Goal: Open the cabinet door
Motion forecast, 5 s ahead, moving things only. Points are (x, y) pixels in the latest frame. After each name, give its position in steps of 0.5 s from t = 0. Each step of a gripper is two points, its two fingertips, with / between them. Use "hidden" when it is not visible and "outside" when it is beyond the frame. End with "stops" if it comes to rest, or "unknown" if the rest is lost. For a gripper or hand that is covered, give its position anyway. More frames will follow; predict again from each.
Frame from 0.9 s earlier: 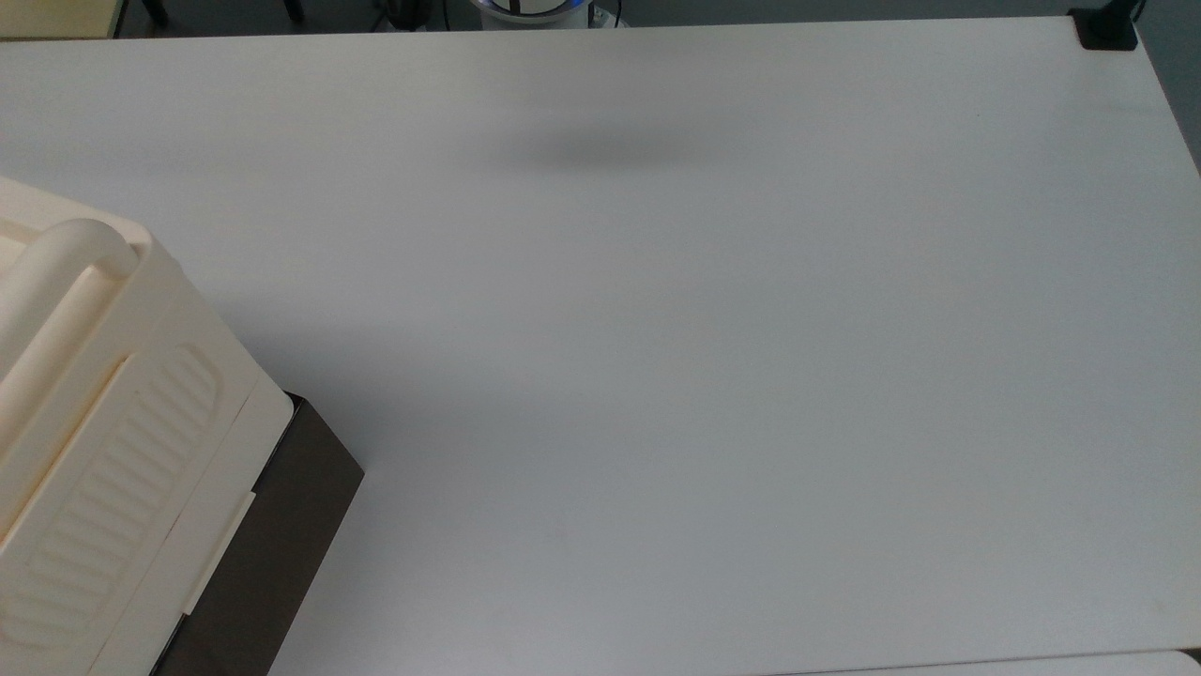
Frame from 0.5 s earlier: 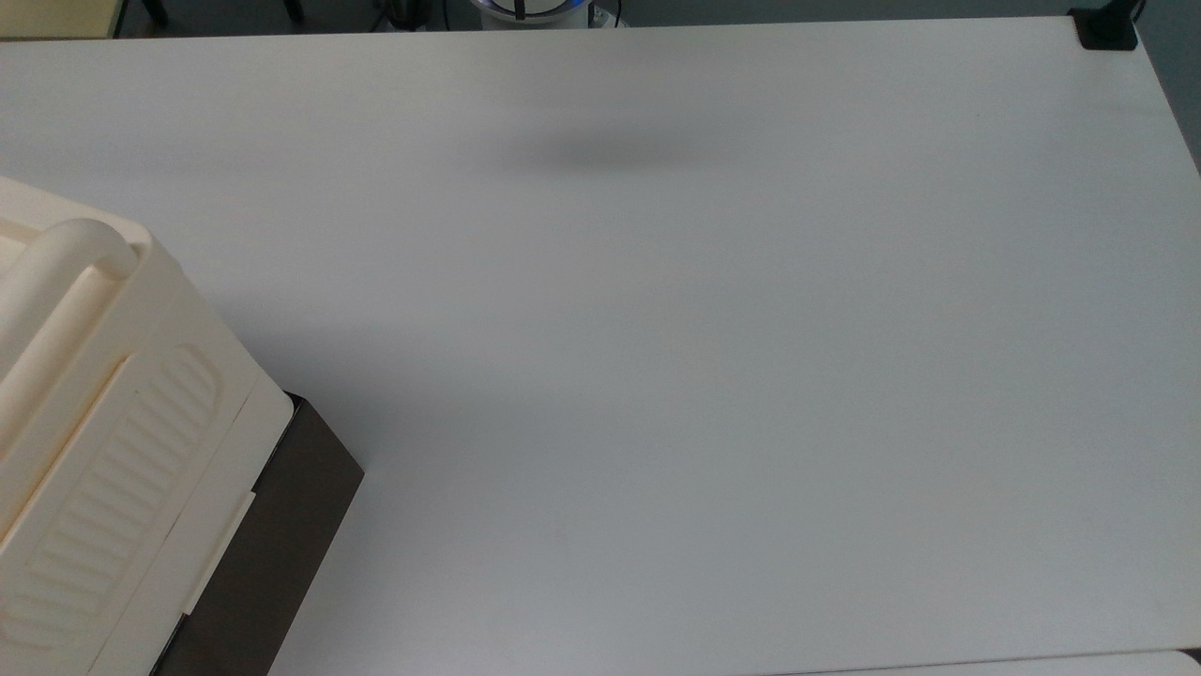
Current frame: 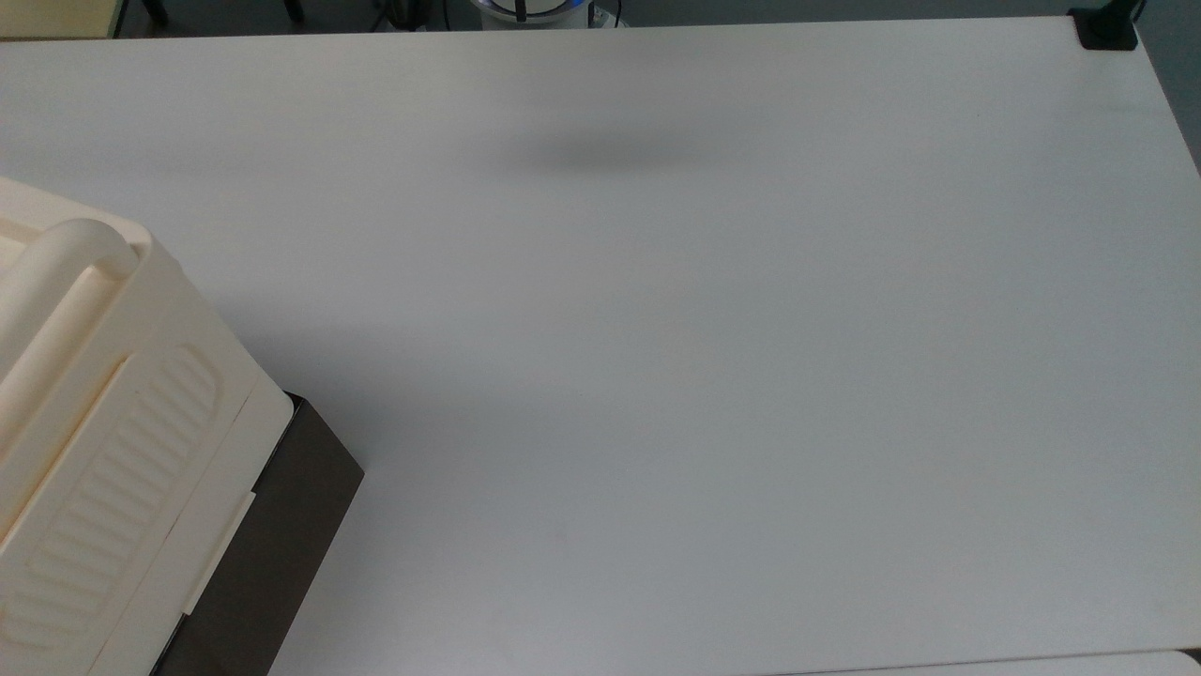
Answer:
gripper: (411, 18)/(519, 18) (403, 22)/(512, 22) (332, 50)/(449, 49) (236, 67)/(356, 77) (204, 151)/(291, 164) (157, 208)/(240, 226) (141, 244)/(224, 265) (127, 265)/(198, 285) (151, 278)/(169, 283) (159, 263)/(177, 267) (185, 207)/(203, 211)

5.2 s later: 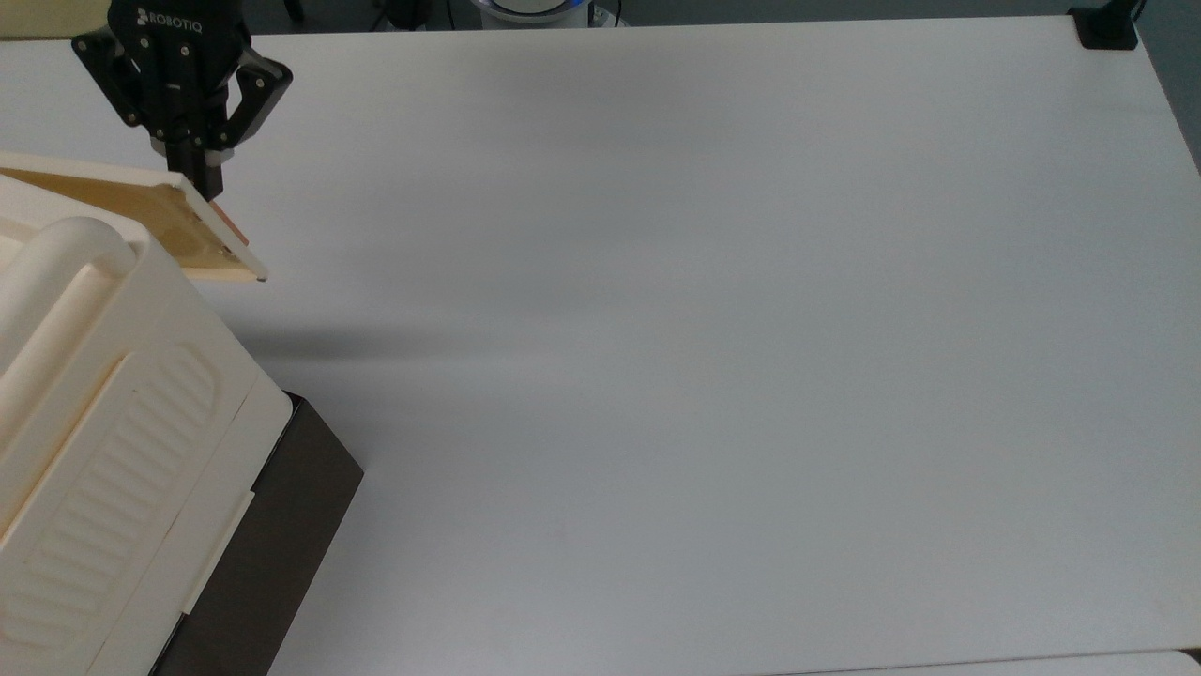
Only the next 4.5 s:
cream plastic cabinet door: (71, 216) (73, 169) (60, 114) (36, 82) (10, 59) (2, 45) stops
gripper: (190, 194)/(207, 198) (178, 103)/(222, 112) (127, 26)/(216, 43) outside outside outside outside outside (436, 9)/(546, 6) (411, 42)/(520, 46)

